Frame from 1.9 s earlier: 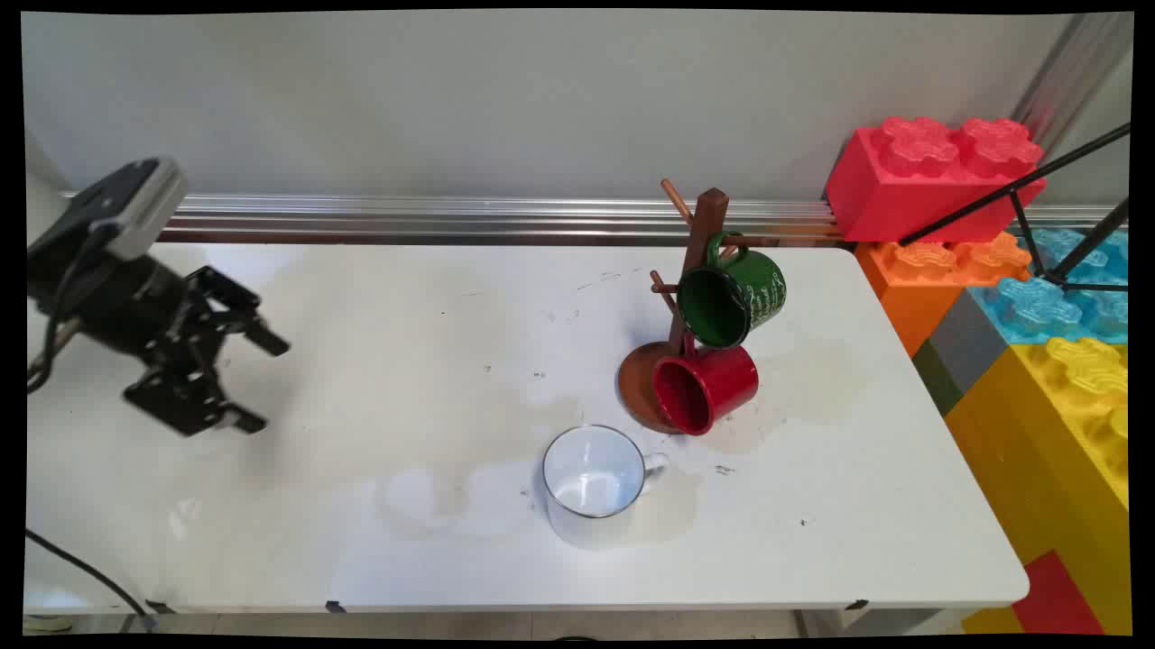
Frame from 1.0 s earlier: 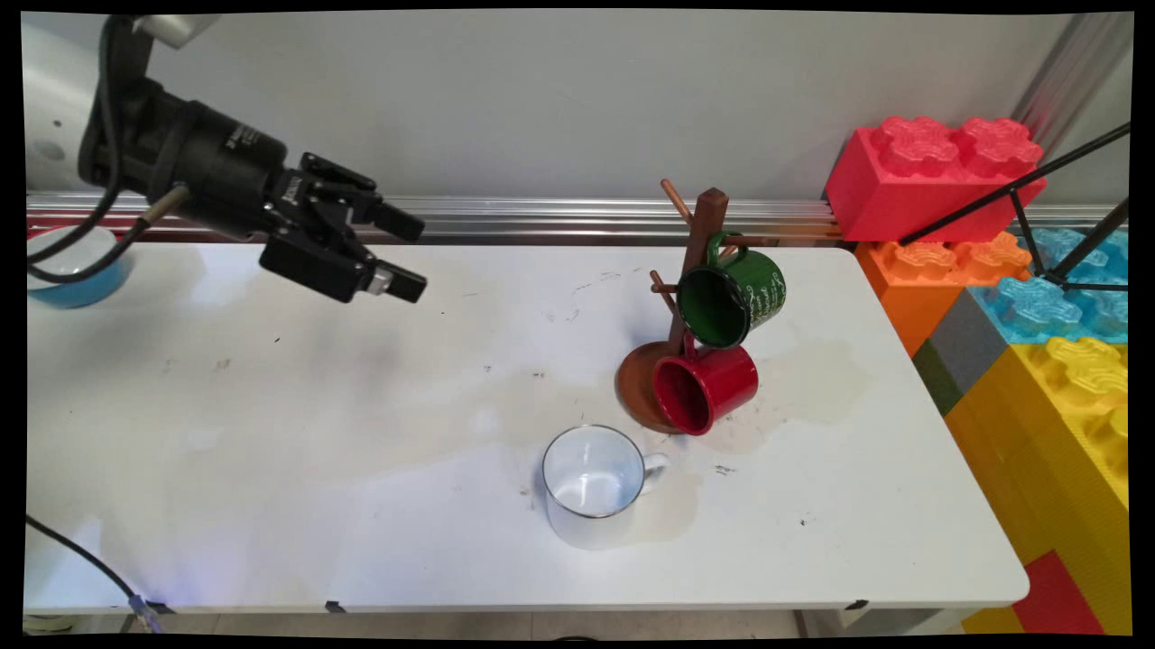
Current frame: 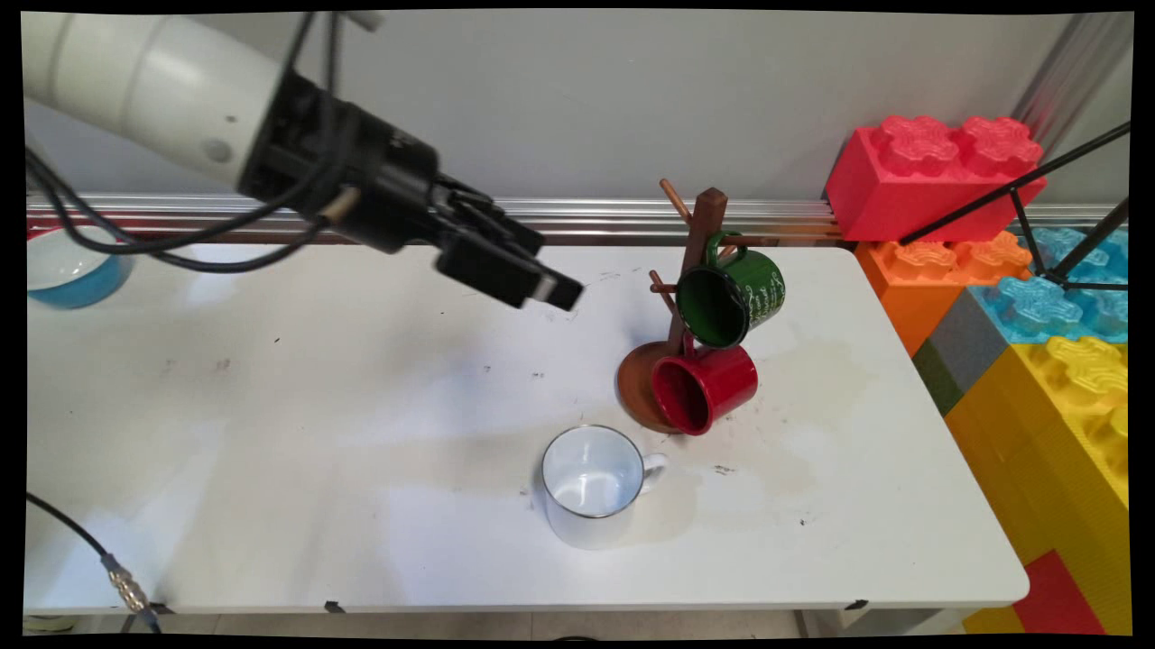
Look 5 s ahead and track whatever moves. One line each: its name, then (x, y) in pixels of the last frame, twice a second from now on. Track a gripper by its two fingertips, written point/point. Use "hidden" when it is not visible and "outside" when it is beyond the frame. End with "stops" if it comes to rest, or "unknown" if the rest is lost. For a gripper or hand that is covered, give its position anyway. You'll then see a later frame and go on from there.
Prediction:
black robot gripper: (576, 297)/(538, 245) (645, 300)/(596, 256) (716, 309)/(655, 269) (750, 324)/(690, 279) (779, 320)/(718, 278) (802, 313)/(740, 273) (813, 311)/(750, 271) (802, 305)/(753, 275) (784, 298)/(753, 280) (770, 294)/(748, 283) (768, 290)/(746, 280)

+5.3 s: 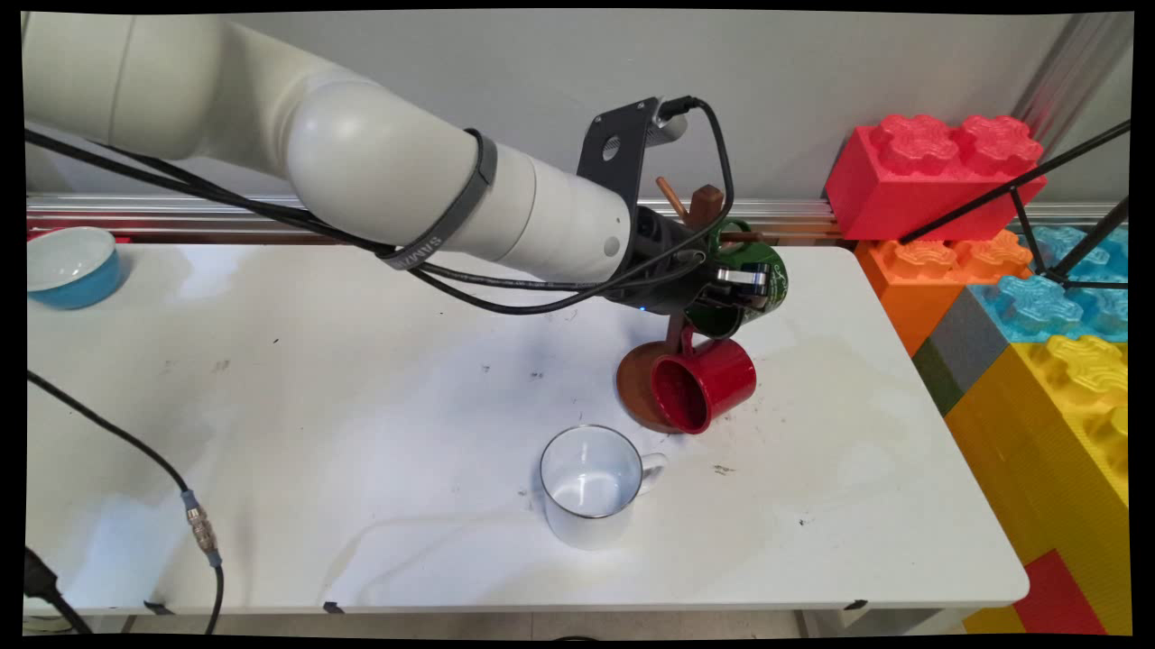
green mug: (734, 285) (755, 286) (776, 287) (799, 291) (790, 292) (728, 298) (666, 305) (582, 308) (509, 308) (481, 322) (452, 337)
black robot gripper: (771, 287)/(749, 278) (790, 287)/(770, 279) (810, 287)/(790, 279) (836, 291)/(814, 284) (827, 296)/(805, 287) (755, 307)/(738, 294) (684, 319)/(671, 301) (594, 327)/(588, 307) (516, 328)/(514, 308) (489, 344)/(487, 323) (462, 360)/(460, 338)

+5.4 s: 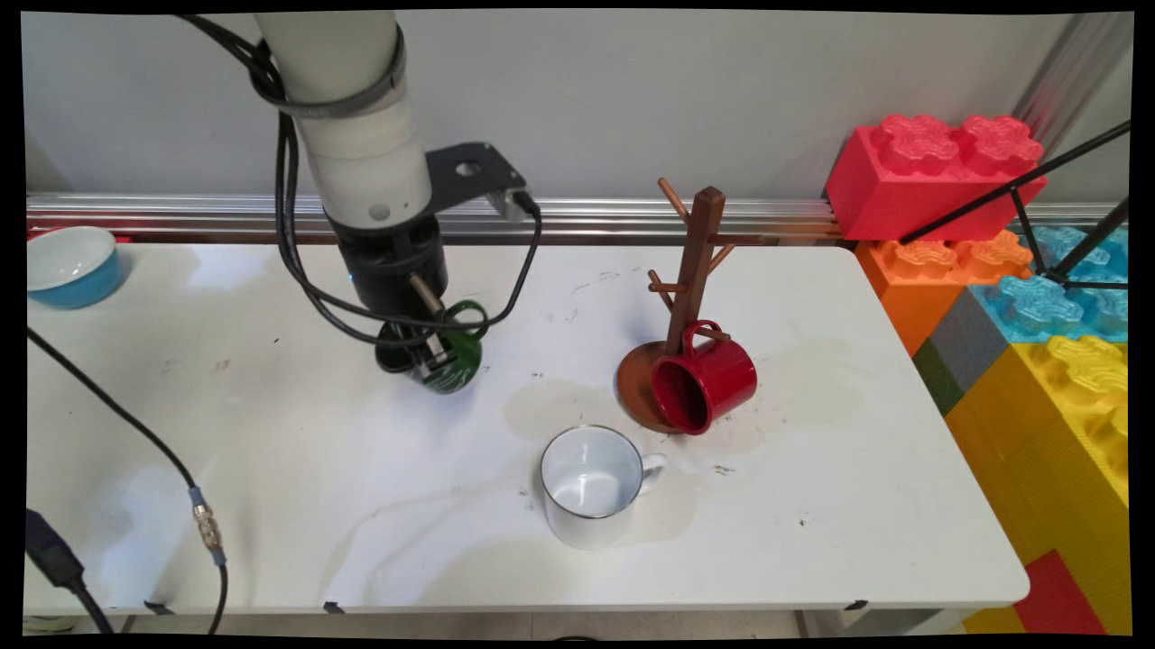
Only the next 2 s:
green mug: (430, 348) (420, 380) (413, 411) (423, 432) (435, 445)
black robot gripper: (440, 373)/(439, 350) (431, 406)/(430, 382) (424, 438)/(424, 413) (436, 460)/(434, 436) (448, 474)/(446, 451)

